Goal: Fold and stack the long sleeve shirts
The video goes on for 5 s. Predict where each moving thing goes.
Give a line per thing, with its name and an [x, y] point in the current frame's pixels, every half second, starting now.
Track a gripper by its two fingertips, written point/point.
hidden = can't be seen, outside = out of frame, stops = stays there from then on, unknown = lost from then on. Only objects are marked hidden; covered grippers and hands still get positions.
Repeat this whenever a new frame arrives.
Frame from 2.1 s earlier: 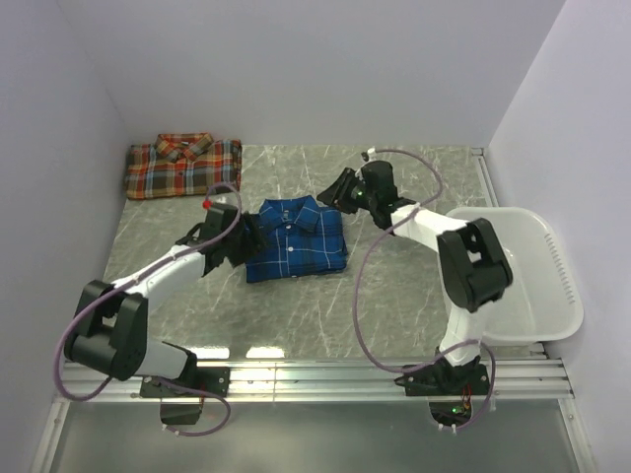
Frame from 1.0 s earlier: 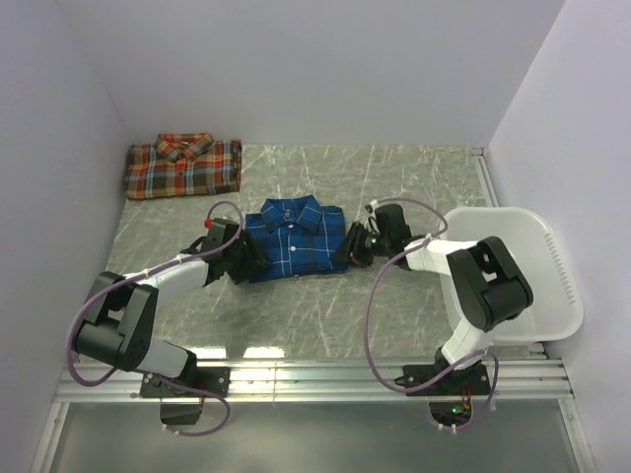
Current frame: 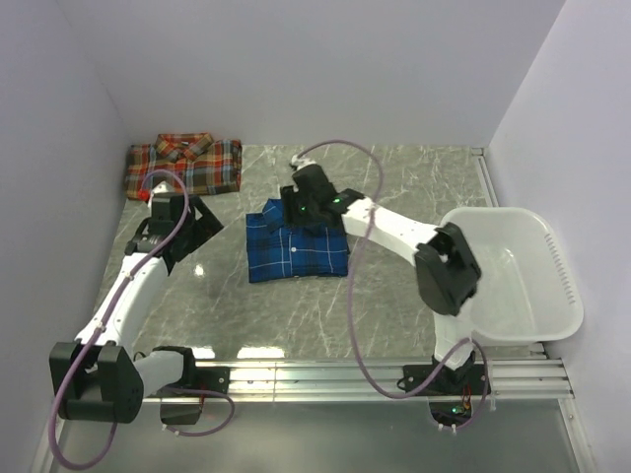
blue plaid shirt: [297, 239] [322, 238] [359, 234] [359, 234] [359, 234] [359, 234] [359, 234] [359, 234] [361, 234] [357, 234] [345, 235]
red and brown plaid shirt: [183, 168] [183, 168] [183, 168] [183, 168] [189, 184] [214, 227] [229, 245] stops
robot's left gripper: [193, 245]/[219, 225] [183, 248]/[212, 228] [189, 201]/[216, 183] [187, 178]/[211, 164] [192, 192]/[213, 177] [225, 247]/[245, 225] [257, 249]/[283, 229] [299, 245]/[324, 233] [313, 244]/[327, 238] [312, 245]/[314, 244] [297, 244]/[299, 243]
robot's right gripper: [283, 222]/[300, 219] [307, 250]/[321, 246] [345, 231]/[363, 227] [335, 245]/[354, 242] [335, 244]/[354, 241] [343, 245]/[361, 243] [357, 247]/[374, 248] [371, 228]/[393, 232] [383, 213]/[404, 219] [380, 217]/[401, 224] [381, 228]/[400, 234]

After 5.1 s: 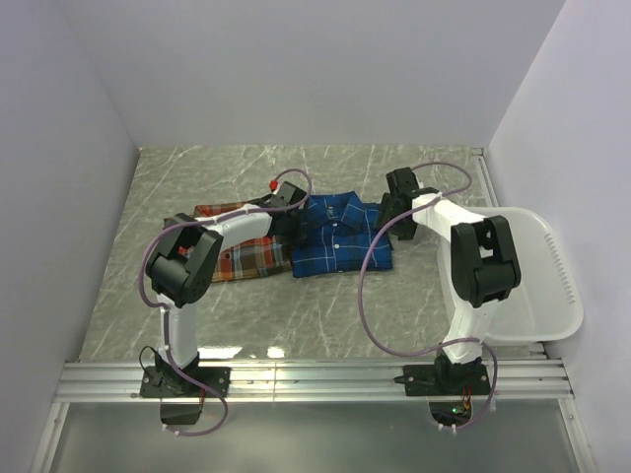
blue plaid shirt: [341, 236] [341, 236] [342, 234] [349, 212] [322, 204] [257, 218] [230, 235] [226, 238] stops
robot's left gripper: [297, 244]/[299, 243] [297, 244]/[299, 243] [299, 244]/[300, 244] [313, 208]/[314, 208] [286, 199]/[287, 199] [208, 218]/[208, 218] [181, 236]/[181, 236] [179, 241]/[180, 241] [181, 247]/[182, 246] [180, 249]/[182, 248] [157, 233]/[183, 217]
robot's right gripper: [380, 232]/[399, 238] [380, 237]/[390, 241] [383, 238]/[383, 238] [390, 212]/[390, 212] [365, 201]/[365, 201] [294, 209]/[294, 209] [267, 225]/[267, 225] [265, 225]/[265, 225] [266, 227]/[266, 227] [269, 235]/[269, 235] [263, 226]/[277, 226]

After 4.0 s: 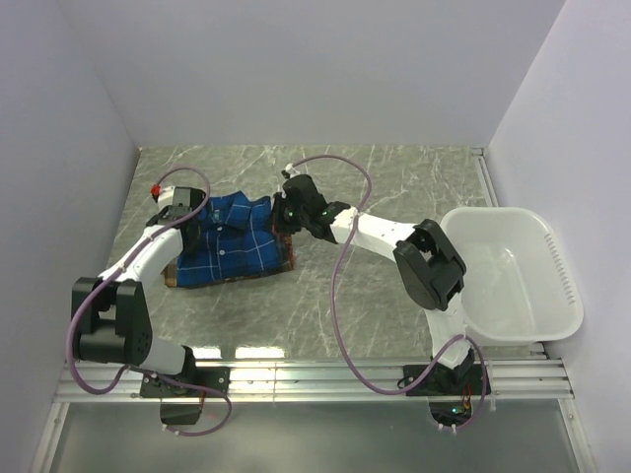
blue plaid shirt: [228, 240] [227, 241] [226, 242] [226, 243] [226, 243] [226, 243] [226, 243] [226, 243] [224, 241] [210, 214] [195, 179]
red and brown plaid shirt: [229, 245] [229, 245] [229, 245] [229, 245] [229, 245] [229, 245] [229, 245] [229, 245] [227, 244] [210, 220] [195, 187]
robot's left gripper: [181, 247]/[182, 247] [178, 250]/[183, 248] [157, 231]/[182, 215] [170, 243]/[175, 238] [159, 242]/[172, 227] [178, 255]/[186, 244] [166, 244]/[180, 214] [224, 288]/[232, 258] [232, 287]/[235, 265] [218, 255]/[219, 245] [193, 210]/[194, 202]
robot's right gripper: [266, 228]/[266, 228] [269, 235]/[270, 235] [262, 224]/[276, 224] [256, 238]/[262, 240] [267, 231]/[273, 233] [252, 213]/[258, 214] [287, 206]/[302, 210] [316, 216]/[334, 218] [337, 225]/[354, 227] [345, 225]/[362, 227] [351, 226]/[369, 228]

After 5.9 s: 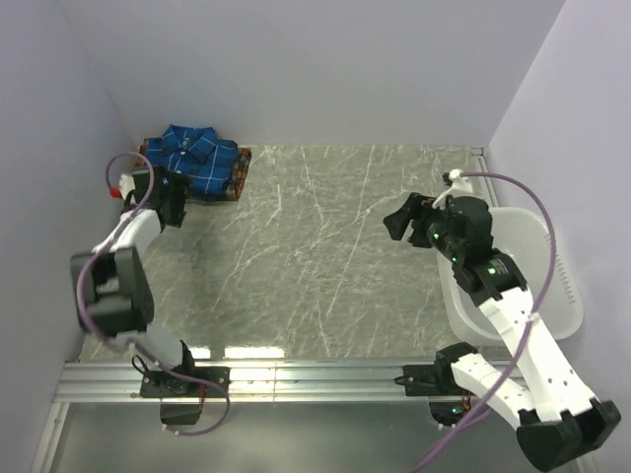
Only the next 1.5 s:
robot's left gripper: [184, 211]/[191, 181] [118, 188]/[154, 171] [90, 265]/[128, 245] [102, 275]/[129, 248]
robot's right gripper: [386, 218]/[411, 223] [440, 212]/[474, 222] [461, 234]/[497, 244] [458, 239]/[493, 248]

